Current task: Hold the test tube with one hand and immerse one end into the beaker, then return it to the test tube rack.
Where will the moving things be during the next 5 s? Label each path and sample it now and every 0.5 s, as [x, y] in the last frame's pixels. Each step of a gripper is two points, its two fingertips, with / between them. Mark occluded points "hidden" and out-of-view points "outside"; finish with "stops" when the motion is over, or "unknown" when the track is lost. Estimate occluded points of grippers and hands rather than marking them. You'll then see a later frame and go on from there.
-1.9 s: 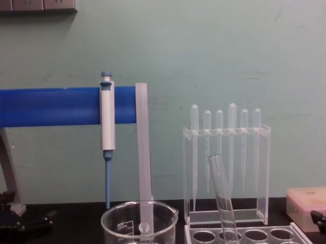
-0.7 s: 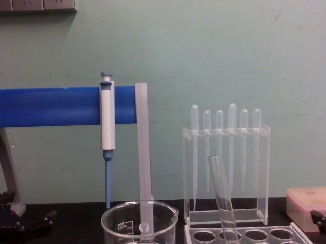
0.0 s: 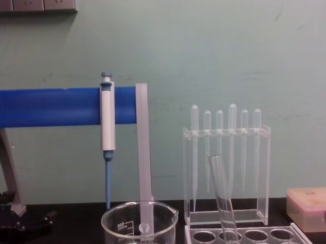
glass test tube: [228, 224] [228, 224] [228, 224] [229, 221] [231, 209] [233, 197] [234, 182] [235, 167] [235, 152] [235, 152] [229, 151]
robot's right gripper: outside [238, 204]/[272, 178] [199, 193]/[232, 177] [197, 186]/[220, 175] [209, 177]/[217, 173] [212, 147]/[220, 144] [214, 105]/[223, 102] stops

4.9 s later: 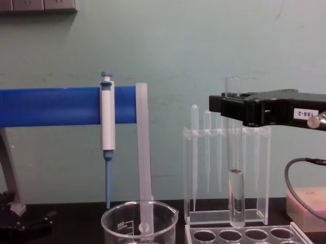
glass test tube: [235, 152] [202, 148] [168, 143] [135, 139] [134, 193] [135, 209] stops
robot's right gripper: [215, 104]/[224, 101] [214, 103]/[223, 101] [168, 82]/[178, 79] [114, 100]/[124, 98] [115, 147]/[126, 143] [115, 164]/[125, 160] stops

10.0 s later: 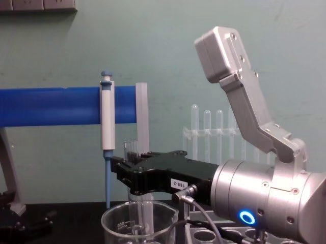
glass test tube: [137, 210] [137, 210] [137, 210] [137, 210] [137, 210] [137, 210] [137, 210] [136, 207] [134, 192] [132, 161] [131, 110]
robot's right gripper: [116, 164]/[127, 160] [116, 164]/[127, 159] [116, 164]/[127, 160] [116, 164]/[127, 159] [116, 164]/[127, 159] [116, 164]/[127, 159] [116, 164]/[127, 160] [116, 164]/[127, 159] [113, 147]/[124, 143] [111, 108]/[122, 104] [113, 56]/[124, 55]

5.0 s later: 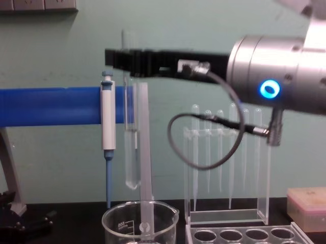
glass test tube: [131, 110] [188, 105] [232, 147] [240, 169] [235, 182] [236, 196] [238, 209] [238, 216] [233, 222] stops
robot's right gripper: [113, 56]/[124, 55] [169, 55]/[180, 53] [211, 97]/[221, 94] [221, 121]/[230, 118] [217, 134]/[227, 131] [218, 152]/[227, 149] [220, 164]/[230, 160] [220, 171]/[229, 168] [213, 177]/[231, 171] [206, 175]/[243, 159] [240, 111]/[286, 101]

